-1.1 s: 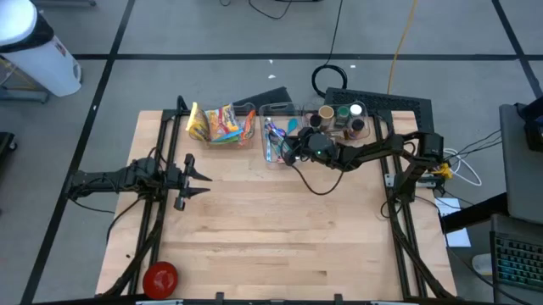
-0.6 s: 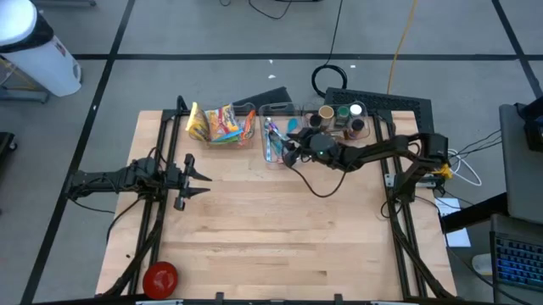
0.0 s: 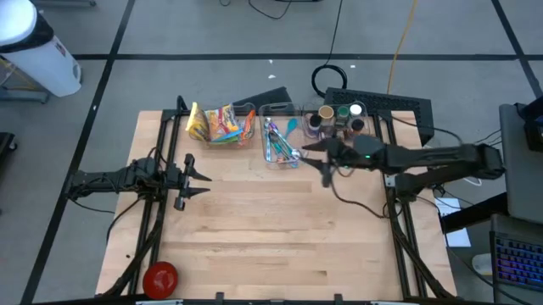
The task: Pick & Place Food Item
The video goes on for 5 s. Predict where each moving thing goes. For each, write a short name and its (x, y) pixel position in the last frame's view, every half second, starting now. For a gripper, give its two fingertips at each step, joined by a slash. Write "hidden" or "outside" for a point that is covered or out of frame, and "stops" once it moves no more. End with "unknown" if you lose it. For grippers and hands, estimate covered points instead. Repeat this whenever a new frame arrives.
robot's right gripper: (298, 156)/(300, 147) (333, 161)/(334, 152) (340, 156)/(344, 148) (339, 158)/(343, 151) (336, 176)/(337, 167) stops

